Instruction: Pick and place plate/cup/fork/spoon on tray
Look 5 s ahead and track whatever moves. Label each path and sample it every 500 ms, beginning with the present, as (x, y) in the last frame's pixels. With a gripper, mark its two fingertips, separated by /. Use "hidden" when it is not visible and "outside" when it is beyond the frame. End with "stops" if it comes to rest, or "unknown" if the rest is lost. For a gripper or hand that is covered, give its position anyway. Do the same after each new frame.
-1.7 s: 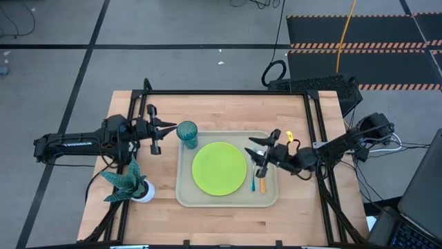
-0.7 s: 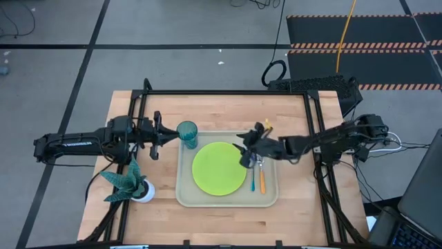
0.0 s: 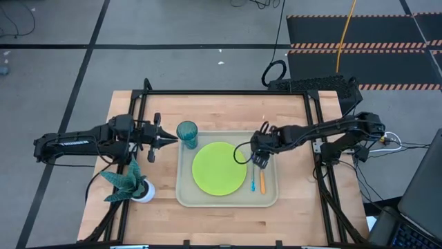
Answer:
robot's right gripper: (258, 152)/(261, 145) (257, 160)/(260, 153) (256, 166)/(259, 159) (258, 166)/(261, 159) (257, 163)/(261, 157) (259, 164)/(263, 158) (258, 165)/(261, 159) (262, 164)/(266, 158) (261, 175)/(266, 171) (260, 175)/(265, 171) (261, 168)/(266, 166)

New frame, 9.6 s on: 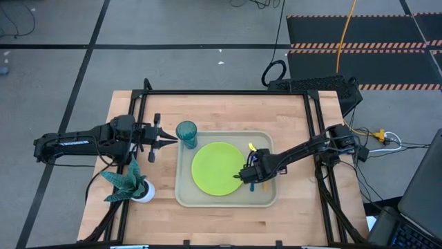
robot's right gripper: (261, 169)/(262, 169) (260, 169)/(263, 169) (261, 169)/(268, 168) (248, 166)/(254, 165) (249, 163)/(255, 163) (248, 166)/(254, 165) (249, 166)/(253, 165) (250, 167)/(253, 167) (249, 168)/(250, 168) (249, 170)/(249, 170) (246, 171)/(247, 171)

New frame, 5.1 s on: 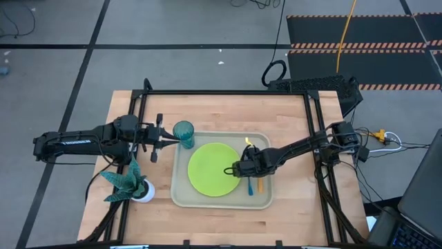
robot's right gripper: (246, 171)/(247, 171) (248, 173)/(248, 173) (246, 173)/(250, 173) (243, 170)/(247, 170) (243, 150)/(247, 148) (242, 153)/(245, 149) (246, 153)/(246, 149) stops

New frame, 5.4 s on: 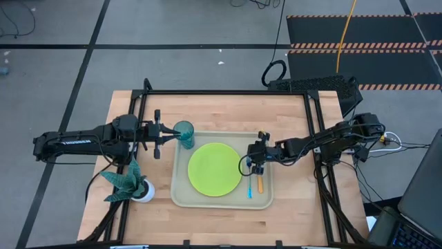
robot's right gripper: (246, 154)/(248, 148) (239, 159)/(240, 154) (231, 142)/(232, 135) (233, 140)/(234, 133) (245, 160)/(244, 154) (244, 161)/(244, 155) (246, 160)/(247, 155) (247, 161)/(248, 156) (247, 160)/(247, 155) (247, 157)/(247, 151) (244, 154)/(244, 149)

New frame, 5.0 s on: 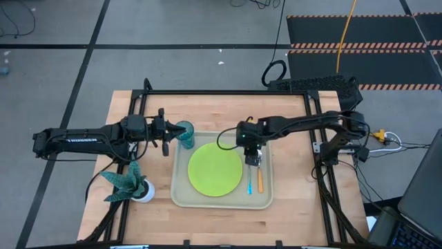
robot's left gripper: (186, 129)/(186, 131) (186, 128)/(186, 130) (176, 126)/(176, 128) (174, 123)/(175, 125) (178, 132)/(178, 134) (176, 130)/(177, 131) (178, 136)/(177, 138) (184, 159)/(184, 161) (183, 166)/(183, 168) (181, 177)/(180, 179) (183, 180)/(183, 182)
robot's right gripper: (244, 154)/(244, 149) (241, 143)/(241, 137) (256, 139)/(257, 132) (269, 152)/(270, 147) (266, 145)/(268, 140) (263, 145)/(265, 140) (263, 143)/(265, 138) (263, 138)/(266, 133) (263, 137)/(265, 131) (260, 131)/(263, 126) (259, 134)/(261, 127)

